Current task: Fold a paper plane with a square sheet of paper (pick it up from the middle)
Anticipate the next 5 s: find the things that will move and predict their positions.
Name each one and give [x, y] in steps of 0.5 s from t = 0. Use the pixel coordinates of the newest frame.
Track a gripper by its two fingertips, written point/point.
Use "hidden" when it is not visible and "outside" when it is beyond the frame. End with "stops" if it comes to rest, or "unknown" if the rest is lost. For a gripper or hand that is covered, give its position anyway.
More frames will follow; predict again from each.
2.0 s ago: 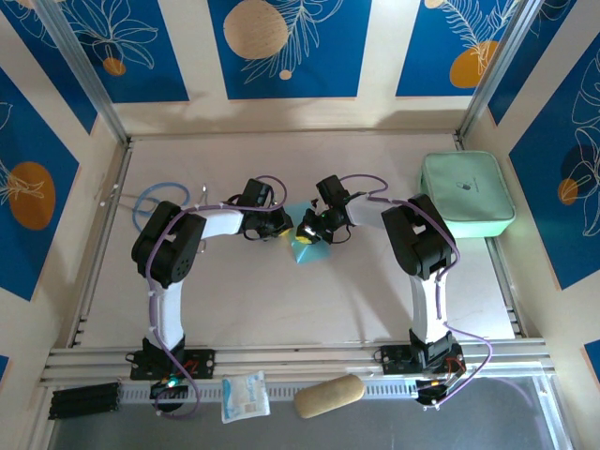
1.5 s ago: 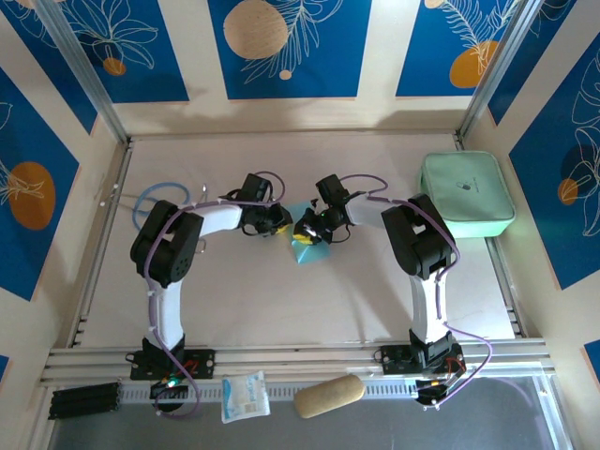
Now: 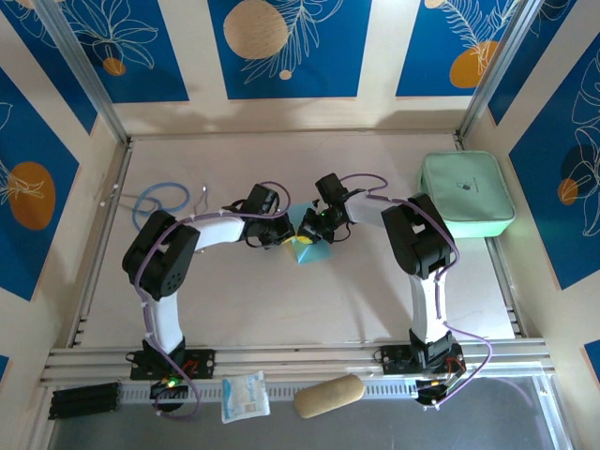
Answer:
robot's left gripper: [294, 236]/[294, 236] [292, 238]/[292, 238] [292, 238]/[292, 237] [293, 237]/[293, 237] [298, 231]/[298, 230] [309, 248]/[309, 247] [306, 254]/[307, 254] [305, 256]/[305, 256] [298, 261]/[299, 261] [303, 254]/[303, 254] [301, 255]/[301, 255]
robot's right gripper: [301, 240]/[301, 240] [301, 239]/[301, 239] [308, 236]/[308, 236] [313, 238]/[313, 238] stops

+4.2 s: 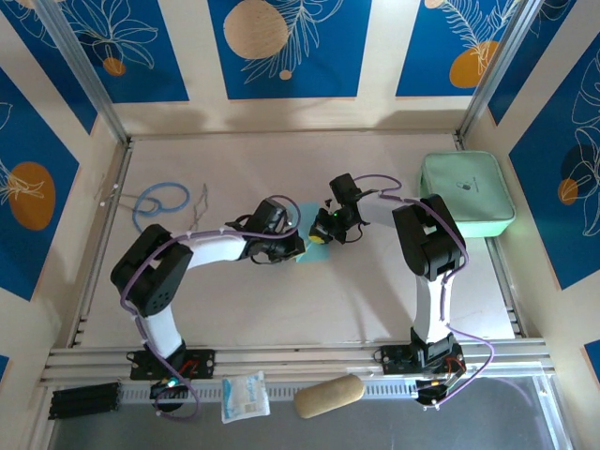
robot's right gripper: [314, 239]/[314, 239] [313, 239]/[314, 239] [312, 234]/[312, 234] [308, 244]/[308, 244] [308, 243]/[309, 243] [309, 243]/[309, 243] [308, 242]/[309, 242] [304, 245]/[305, 245] [306, 246]/[306, 246] [319, 228]/[319, 228] [325, 215]/[326, 215]

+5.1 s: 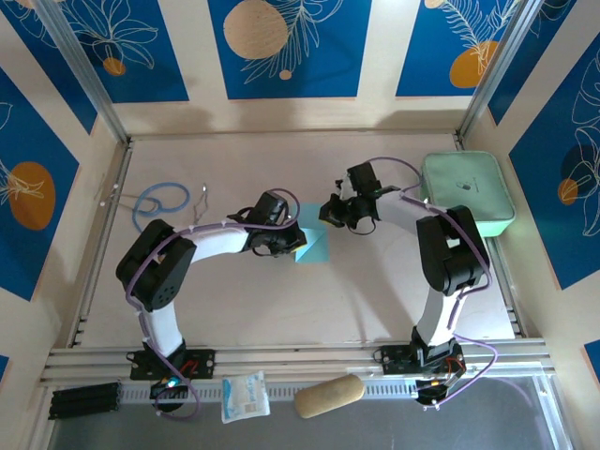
robot's right gripper: [320, 219]/[321, 220] [310, 242]/[310, 242] [309, 243]/[310, 243] [321, 226]/[322, 227] [322, 221]/[329, 225] [315, 232]/[317, 234] [319, 232]/[321, 233] [329, 222]/[333, 225] [318, 235]/[325, 241] [314, 238]/[321, 243] [310, 238]/[316, 243]

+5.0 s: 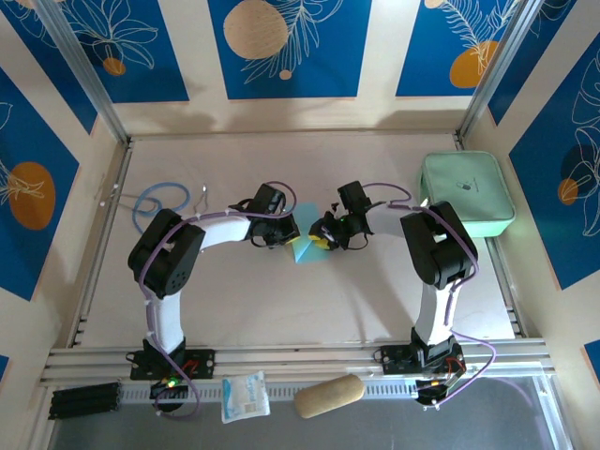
light blue folded paper: [307, 233] [303, 233] [301, 233] [300, 233] [300, 230] [296, 218] [291, 207] [292, 208] [284, 210] [275, 211] [270, 214]
robot's left gripper: [296, 236]/[297, 236] [295, 236]/[296, 235] [291, 239]/[291, 239] [291, 238]/[291, 238] [284, 235]/[287, 233] [269, 234]/[282, 217] [288, 227]/[294, 215] [290, 224]/[292, 218] [289, 224]/[290, 224] [258, 215]/[259, 215] [257, 228]/[258, 229]
robot's right gripper: [310, 238]/[316, 243] [306, 238]/[311, 242] [306, 238]/[310, 241] [302, 238]/[306, 241] [302, 239]/[303, 240] [300, 216]/[300, 217] [295, 208]/[295, 208] [296, 209]/[297, 210] [307, 207]/[314, 216] [343, 200]/[361, 210] [361, 199]/[382, 210]

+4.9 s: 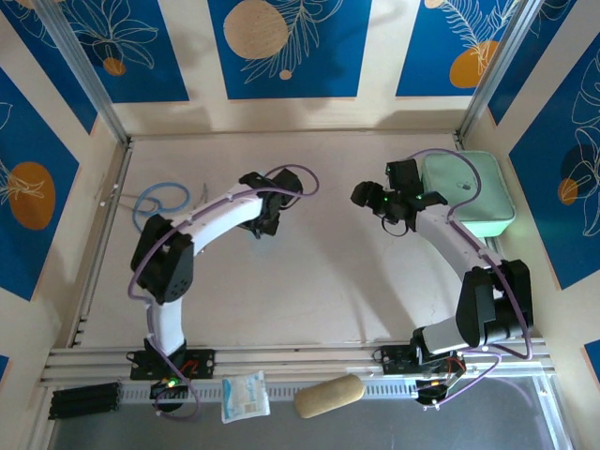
light blue folded paper: [268, 213] [279, 225] [278, 225] [278, 225] [280, 228] [289, 238] [293, 242] [293, 241] stops
robot's left gripper: [253, 226]/[253, 226] [277, 236]/[287, 239] [256, 234]/[278, 231] [217, 248]/[244, 234] [225, 244]/[250, 232] [239, 245]/[261, 233] [257, 247]/[276, 233] [271, 253]/[282, 243] [275, 254]/[284, 247] [281, 246]/[287, 241] [283, 243]/[284, 242]
robot's right gripper: [359, 197]/[380, 208] [366, 206]/[386, 218] [323, 227]/[342, 234] [272, 230]/[288, 234] [272, 234]/[289, 238] [288, 250]/[304, 249] [290, 237]/[305, 240] stops

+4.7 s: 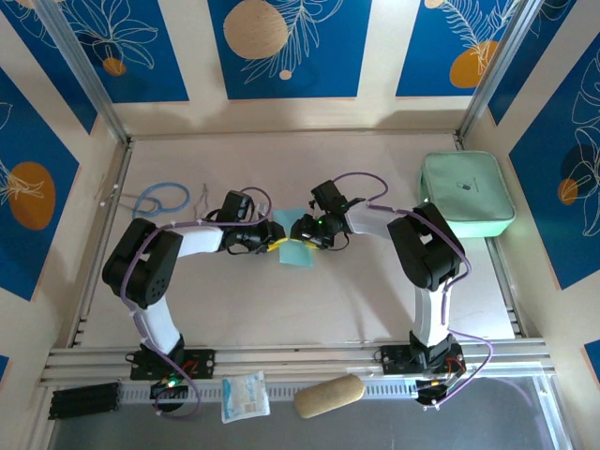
robot's left gripper: [282, 242]/[286, 238] [283, 243]/[283, 243] [282, 242]/[282, 242] [281, 242]/[282, 242] [281, 243]/[282, 242] [281, 243]/[281, 243] [281, 243]/[281, 243] [266, 241]/[273, 234] [275, 233]/[280, 230] [278, 239]/[281, 237] [279, 239]/[281, 238]
robot's right gripper: [295, 239]/[307, 244] [294, 232]/[310, 236] [293, 245]/[310, 232] [285, 267]/[295, 245] [289, 258]/[298, 240] [290, 255]/[298, 241] [290, 257]/[293, 250] [290, 263]/[290, 262] [284, 266]/[284, 266] [286, 262]/[287, 262] [288, 255]/[288, 255]

